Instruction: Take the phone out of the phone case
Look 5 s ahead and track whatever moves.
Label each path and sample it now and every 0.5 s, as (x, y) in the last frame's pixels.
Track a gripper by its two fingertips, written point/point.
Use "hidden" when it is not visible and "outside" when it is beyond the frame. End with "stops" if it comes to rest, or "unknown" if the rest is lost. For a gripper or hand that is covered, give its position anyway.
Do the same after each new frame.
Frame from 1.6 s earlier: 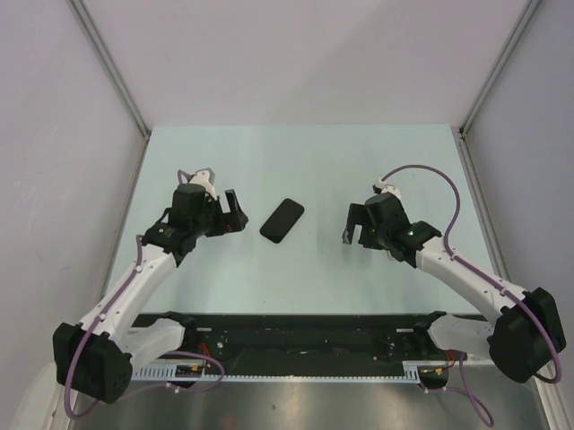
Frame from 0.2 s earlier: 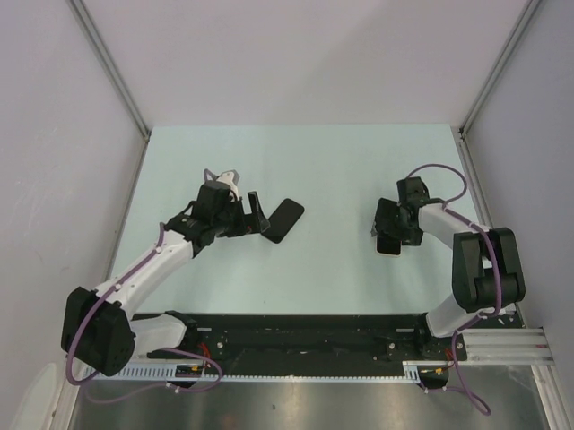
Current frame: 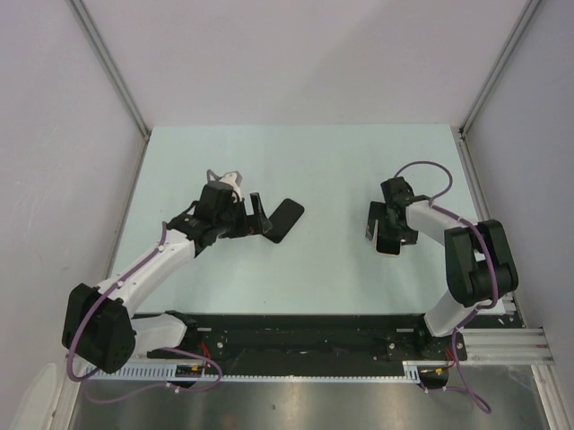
black phone: (388, 231) (361, 240) (333, 250) (327, 250) (321, 249) (314, 223) (306, 197) (306, 194) (306, 192) (303, 190) (299, 181)
pale pink phone case: (388, 231) (361, 240) (333, 250) (327, 250) (321, 249) (314, 223) (306, 197) (306, 194) (306, 192) (303, 190) (299, 181)
robot's left gripper: (242, 229)/(270, 225) (261, 218)/(289, 213) (300, 240)/(322, 233) (307, 254)/(321, 245) (317, 242)/(318, 240) (300, 194)/(301, 192) (305, 186)/(305, 185) (305, 185)/(305, 184) (305, 183)/(305, 182) (303, 182)/(303, 181) (298, 173)/(297, 172)
robot's right gripper: (372, 238)/(400, 243) (371, 238)/(391, 241) (322, 258)/(343, 257) (312, 260)/(332, 259) (306, 253)/(331, 255) (321, 213)/(338, 217) (328, 205)/(335, 210) (329, 213)/(330, 215) (327, 215)/(326, 215) (322, 210)/(322, 210) (319, 201)/(319, 201)

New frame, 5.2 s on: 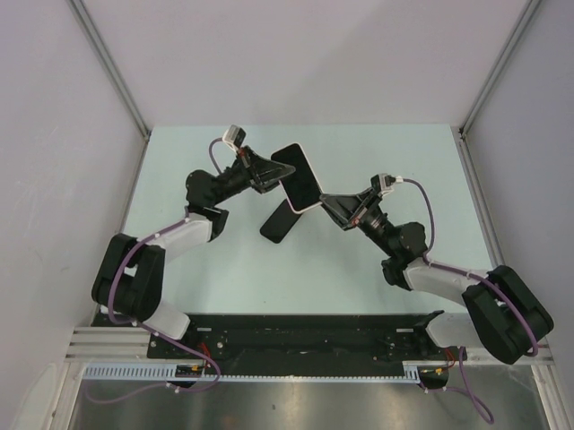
black phone: (298, 178) (291, 164) (287, 159) (282, 153) (277, 150) (272, 149) (272, 148) (273, 146) (273, 143) (275, 142) (287, 161)
pale pink phone case: (298, 178) (291, 164) (287, 159) (282, 153) (277, 150) (272, 149) (272, 148) (273, 146) (273, 143) (275, 142) (287, 161)
robot's left gripper: (296, 169)/(295, 168) (288, 155)/(287, 154) (284, 150)/(283, 149) (277, 143)/(275, 142) (272, 140)/(270, 140) (268, 140)/(266, 139) (268, 141)/(266, 140) (268, 137)/(266, 137) (267, 132)/(266, 132) (269, 133)/(268, 133) (291, 154)/(290, 153)
robot's right gripper: (319, 196)/(318, 196) (316, 180)/(316, 180) (314, 175)/(314, 175) (310, 168)/(309, 168) (306, 165)/(305, 165) (302, 165)/(302, 165) (305, 165)/(304, 165) (306, 160)/(306, 160) (305, 154)/(305, 154) (297, 152)/(297, 153) (285, 189)/(286, 188)

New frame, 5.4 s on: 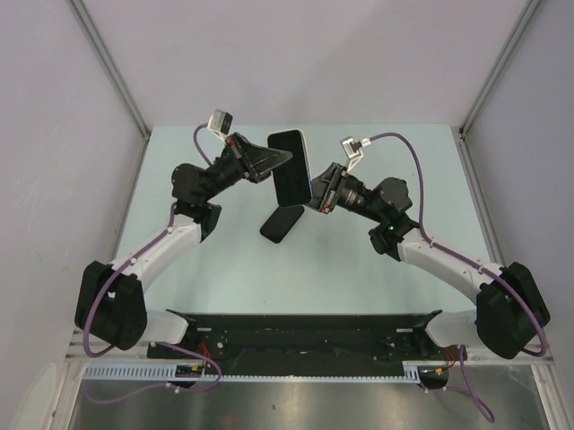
black phone: (290, 168) (305, 197) (288, 265) (284, 279) stops
pale pink phone case: (290, 168) (310, 181) (318, 182) (333, 189) (357, 193) (380, 209) (386, 214) hidden hidden (386, 214) (386, 214)
teal phone with black screen: (282, 220) (282, 220) (282, 220) (282, 220) (282, 220) (282, 220) (282, 220) (288, 223) (299, 229) (307, 233) (314, 227)
black phone case: (282, 220) (282, 220) (282, 220) (282, 220) (282, 220) (282, 220) (282, 220) (288, 223) (299, 229) (307, 233) (314, 227)
robot's left gripper: (294, 155)/(293, 154) (318, 179)/(315, 171) (328, 182)/(327, 171) (324, 191)/(325, 180) (308, 193)/(320, 182) (270, 201)/(297, 205) (263, 216)/(288, 226) (268, 220)/(291, 231) (285, 227)/(304, 232) (298, 236)/(316, 236) (298, 237)/(316, 237)
robot's right gripper: (284, 192)/(284, 192) (309, 202)/(310, 202) (313, 196)/(314, 197) (315, 201)/(316, 202) (343, 207)/(344, 208) (391, 208)/(409, 228) (407, 211)/(429, 232) (405, 214)/(427, 234) (365, 214)/(386, 229) (319, 218)/(333, 234) (319, 222)/(319, 223)

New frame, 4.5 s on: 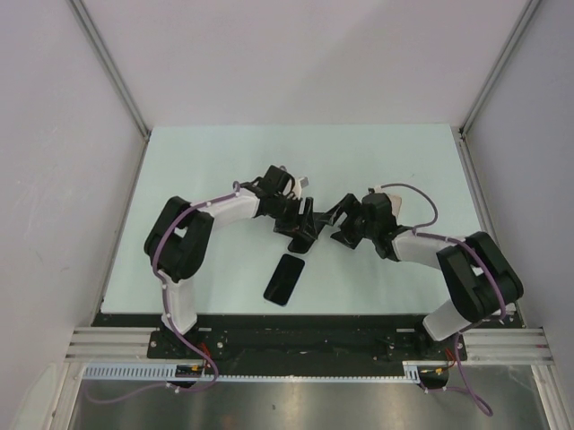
teal phone with black screen: (308, 233) (314, 227) (321, 220) (327, 219) (328, 215) (324, 212) (323, 212) (323, 213) (322, 214) (322, 210) (321, 202)
black phone case: (308, 233) (314, 227) (321, 220) (327, 219) (328, 215) (324, 212) (323, 212) (323, 213) (322, 214) (322, 210) (321, 202)
robot's left gripper: (298, 236)/(316, 237) (298, 237)/(316, 237) (293, 216)/(307, 213) (312, 221)/(314, 216) (320, 224)/(321, 218) (324, 227)/(326, 223) (329, 221)/(329, 220) (328, 222)/(328, 221) (328, 223)/(328, 222) (326, 222)/(326, 221) (326, 212)/(326, 212)
robot's right gripper: (318, 218)/(332, 234) (318, 221)/(318, 221) (330, 204)/(330, 205) (335, 199)/(335, 200) (335, 194)/(336, 195) (332, 193)/(333, 194) (333, 189)/(334, 192) (335, 185)/(333, 189) (337, 182)/(335, 186) (335, 179)/(334, 180) (337, 165)/(337, 166)

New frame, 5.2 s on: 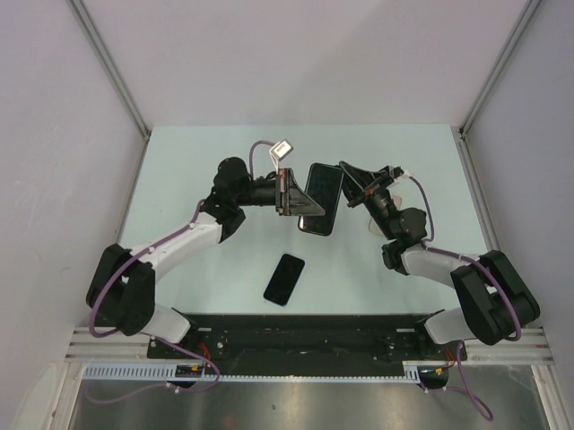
teal phone with black screen: (321, 199) (320, 194) (319, 193) (320, 193) (318, 192) (312, 192) (305, 207) (318, 224) (330, 241) (326, 243) (322, 244)
black phone case: (321, 199) (320, 194) (319, 193) (320, 193) (318, 192) (312, 192) (305, 207) (318, 224) (331, 241) (328, 243) (324, 244)
robot's left gripper: (325, 211)/(325, 211) (324, 206)/(324, 206) (324, 204)/(323, 204) (325, 206)/(324, 206) (322, 203)/(322, 203) (316, 202)/(316, 202) (316, 206)/(317, 204) (310, 213)/(323, 207) (288, 202)/(309, 196) (276, 210)/(299, 203) (276, 216)/(299, 209)
robot's right gripper: (337, 164)/(336, 164) (336, 156)/(335, 156) (337, 154)/(336, 154) (344, 160)/(344, 160) (332, 172)/(334, 174) (321, 179)/(321, 179) (316, 197)/(316, 197) (326, 227)/(327, 228) (338, 228)/(339, 228) (329, 231)/(332, 231) (325, 232)/(329, 232)

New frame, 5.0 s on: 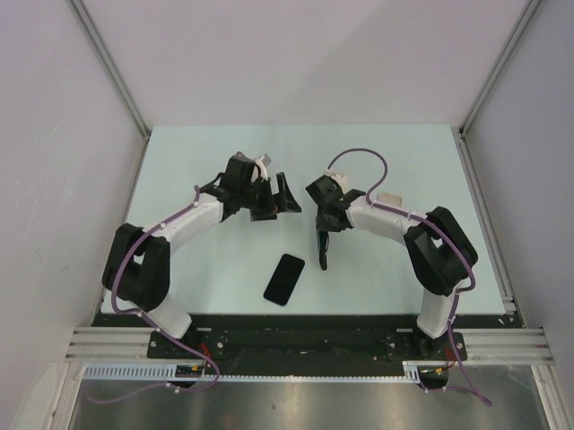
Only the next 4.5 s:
teal phone with black screen: (322, 244) (315, 244) (315, 245) (314, 245) (312, 246) (308, 226) (305, 207) (303, 217) stops
black phone case: (324, 244) (322, 245) (322, 245) (323, 245) (334, 251) (352, 256) (367, 261) stops
robot's left gripper: (277, 216)/(299, 209) (281, 225)/(303, 218) (290, 234)/(312, 224) (297, 229)/(310, 223) (306, 226)/(306, 226) (302, 211)/(302, 211) (297, 187)/(297, 187) (283, 201)/(305, 192) (269, 185)/(294, 179) (244, 219)/(271, 216)
robot's right gripper: (324, 232)/(329, 233) (318, 235)/(327, 236) (318, 233)/(326, 234) (319, 233)/(326, 233) (326, 234)/(331, 235) (362, 228)/(364, 229) (349, 239)/(371, 243) (392, 221)/(421, 234) (401, 229)/(430, 244) (400, 229)/(429, 244)

